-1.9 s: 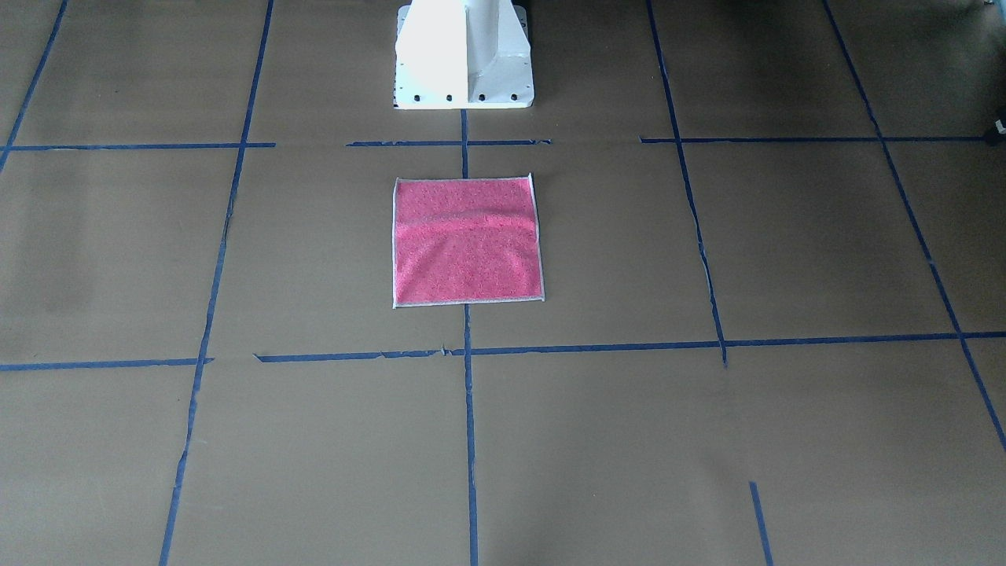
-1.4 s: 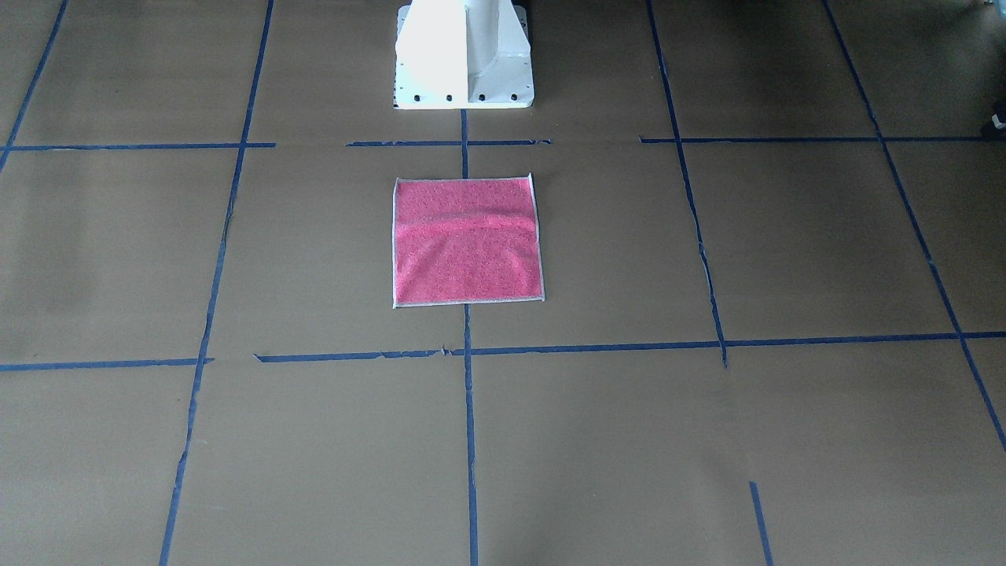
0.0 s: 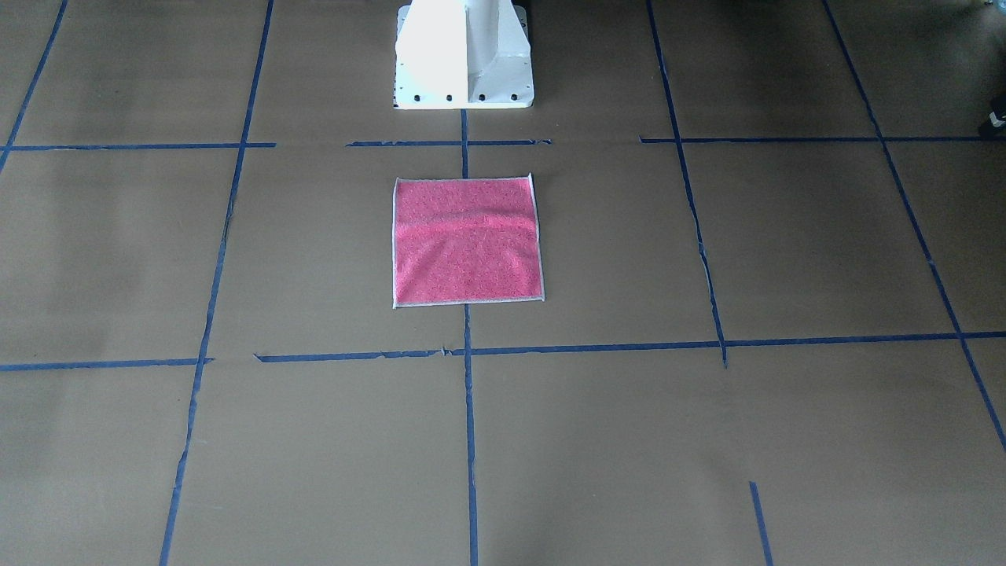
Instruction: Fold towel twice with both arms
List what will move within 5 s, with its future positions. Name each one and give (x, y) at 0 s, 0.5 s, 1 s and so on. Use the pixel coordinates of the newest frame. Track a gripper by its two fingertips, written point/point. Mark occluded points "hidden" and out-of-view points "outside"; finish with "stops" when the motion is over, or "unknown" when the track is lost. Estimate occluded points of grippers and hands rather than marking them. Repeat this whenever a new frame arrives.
robot's left gripper: outside/(983, 136) outside/(952, 148) (883, 178)/(831, 170) (739, 171)/(691, 171) (624, 158)/(575, 163) (596, 155)/(547, 162) (595, 155)/(546, 163) (593, 155)/(545, 162) (589, 154)/(541, 162) (586, 156)/(537, 165) (566, 165)/(521, 178)
robot's right gripper: outside (87, 181)/(28, 185) (226, 177)/(171, 177) (362, 170)/(313, 166) (416, 179)/(372, 170) (422, 189)/(384, 178) (417, 193)/(384, 183) (415, 192)/(389, 184) (412, 190)/(392, 184) (404, 187)/(401, 186) (405, 182)/(404, 182)

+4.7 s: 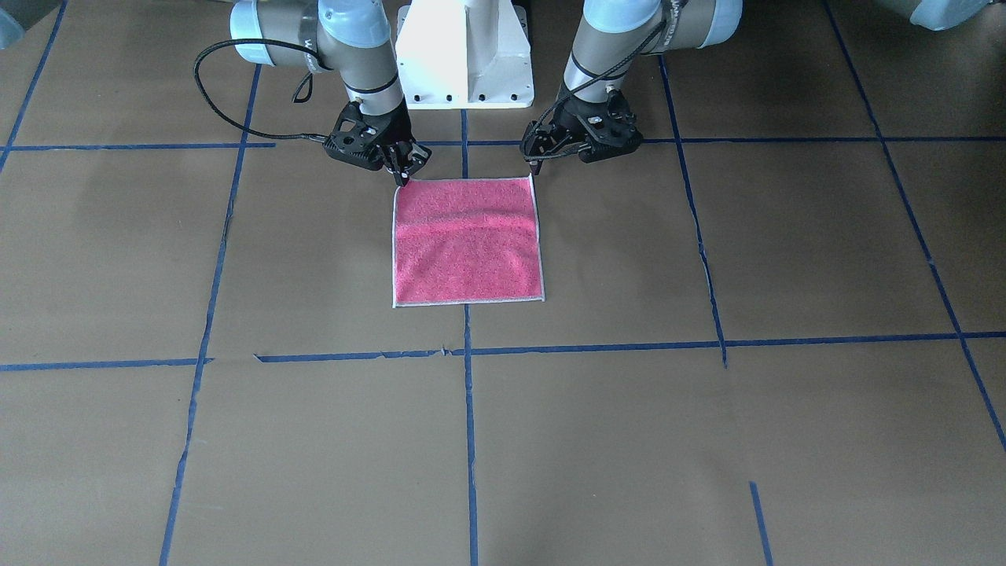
robot's left gripper: (582, 161)/(535, 172) (555, 170)/(513, 184) (544, 179)/(511, 192) (537, 180)/(515, 188) (538, 179)/(517, 187) (536, 178)/(517, 185) (530, 178)/(521, 181) (521, 174)/(521, 174) (512, 158)/(511, 158) (521, 178)/(520, 178) (528, 211)/(528, 212)
robot's right gripper: (404, 184)/(404, 184) (404, 182)/(404, 181) (404, 182)/(404, 182) (404, 182)/(404, 181) (404, 182)/(404, 181) (404, 182)/(404, 182) (404, 181)/(404, 181) (398, 177)/(397, 177) (392, 152)/(392, 152) (375, 176)/(375, 176) (375, 224)/(375, 224)

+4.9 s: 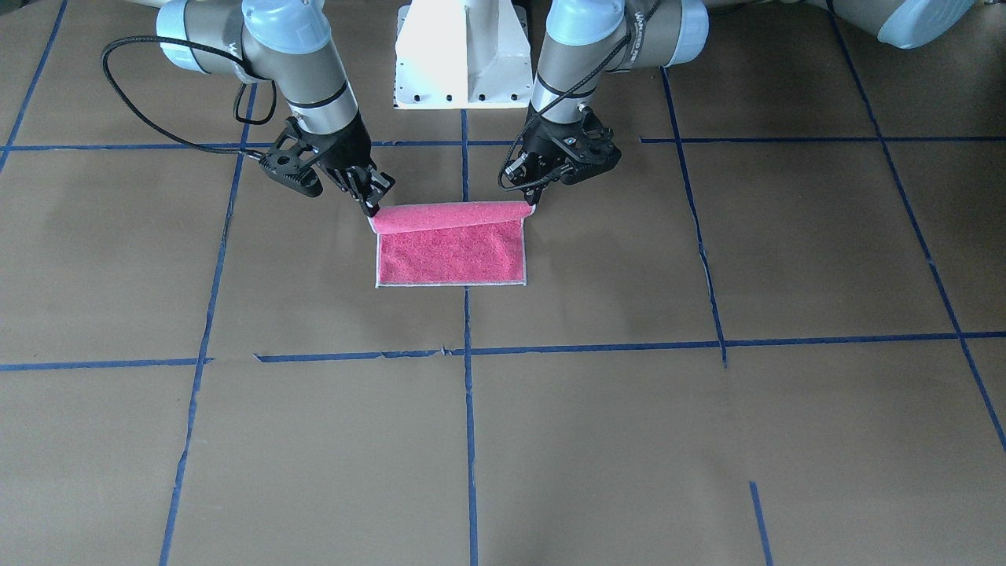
pink and gray towel: (451, 242) (452, 247) (452, 252) (453, 255) (453, 256) (453, 256) (453, 256) (452, 257) (450, 258) (431, 261) (414, 264)
robot's left gripper: (530, 203)/(529, 203) (528, 233)/(527, 233) (525, 248)/(525, 248) (535, 263)/(517, 270) (539, 249)/(508, 263) (533, 227)/(507, 247) (528, 221)/(506, 239) (518, 229)/(517, 230) (508, 222)/(508, 222) (443, 231)/(442, 232) (400, 238)/(399, 238)
robot's right gripper: (372, 212)/(372, 212) (377, 248)/(377, 248) (373, 260)/(372, 260) (392, 270)/(367, 255) (380, 257)/(344, 234) (341, 253)/(299, 226) (335, 252)/(293, 225) (337, 250)/(294, 224) (332, 248)/(289, 221) (264, 251)/(223, 223) (224, 255)/(183, 226)

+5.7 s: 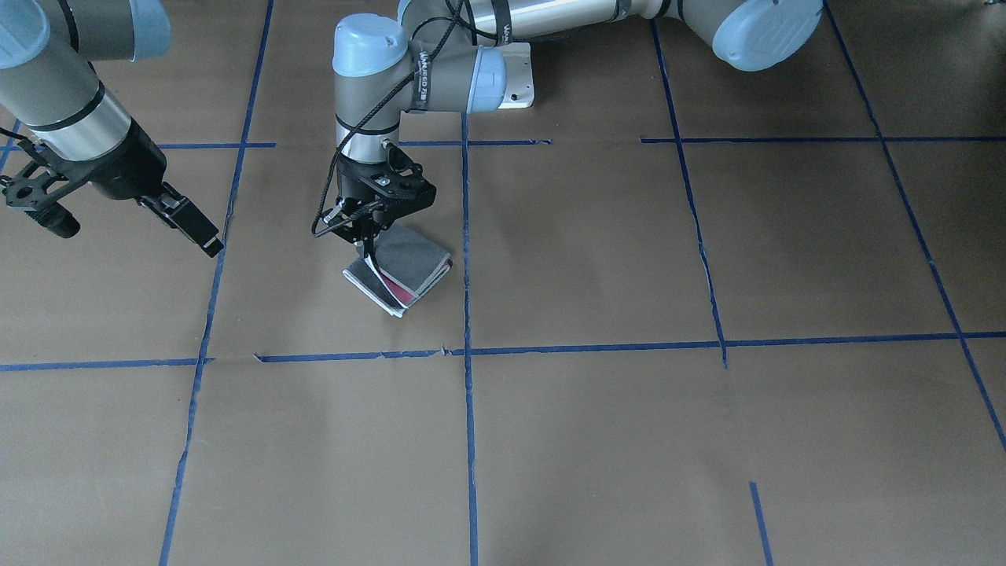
robot's left gripper: (365, 257)/(364, 257) (362, 276)/(343, 281) (376, 242)/(320, 250) (500, 223)/(443, 225) (709, 240)/(651, 230) (958, 218)/(894, 199) outside outside outside stops
robot's right gripper: (215, 251)/(175, 222) (202, 243)/(162, 214) (182, 233)/(142, 205) (171, 226)/(116, 213) (101, 225)/(39, 222) outside outside outside outside outside outside

